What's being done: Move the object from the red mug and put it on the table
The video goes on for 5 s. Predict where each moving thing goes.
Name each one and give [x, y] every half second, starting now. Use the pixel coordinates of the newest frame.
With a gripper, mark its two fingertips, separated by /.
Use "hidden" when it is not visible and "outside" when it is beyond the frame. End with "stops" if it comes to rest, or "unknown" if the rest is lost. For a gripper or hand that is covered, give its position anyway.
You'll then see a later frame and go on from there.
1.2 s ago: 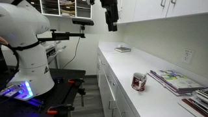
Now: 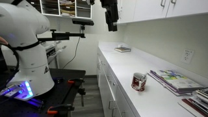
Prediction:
marker with black cap: [139, 80] [139, 80] [139, 80] [139, 80] [139, 80] [140, 80] [140, 79] [140, 79] [140, 79] [139, 77] [137, 74]
red patterned mug: [139, 82] [139, 82] [139, 82] [139, 82] [139, 82] [140, 81] [140, 81] [139, 81] [140, 81] [138, 81] [136, 80]
gripper: [116, 31]/[111, 31] [117, 44]/[114, 42] [130, 59]/[125, 55] [143, 72]/[136, 66] [143, 77]/[140, 74] [141, 77]/[141, 76] [142, 78]/[140, 76] [143, 80]/[138, 75] [142, 79]/[140, 78] [142, 79]/[140, 78] [140, 73]/[138, 72]

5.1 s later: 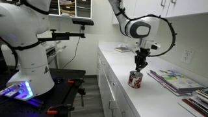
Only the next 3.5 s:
marker with black cap: [136, 73] [139, 71] [141, 69] [144, 71] [150, 84] [157, 99] [161, 107] [161, 107]
red patterned mug: [135, 80] [133, 79] [131, 78] stops
gripper: [139, 72]/[137, 71] [133, 67]/[132, 66] [137, 66]/[136, 65] [144, 70]/[142, 69] [152, 87]/[150, 86] [161, 90]/[156, 88] [172, 88]/[159, 83] [165, 71]/[154, 68]

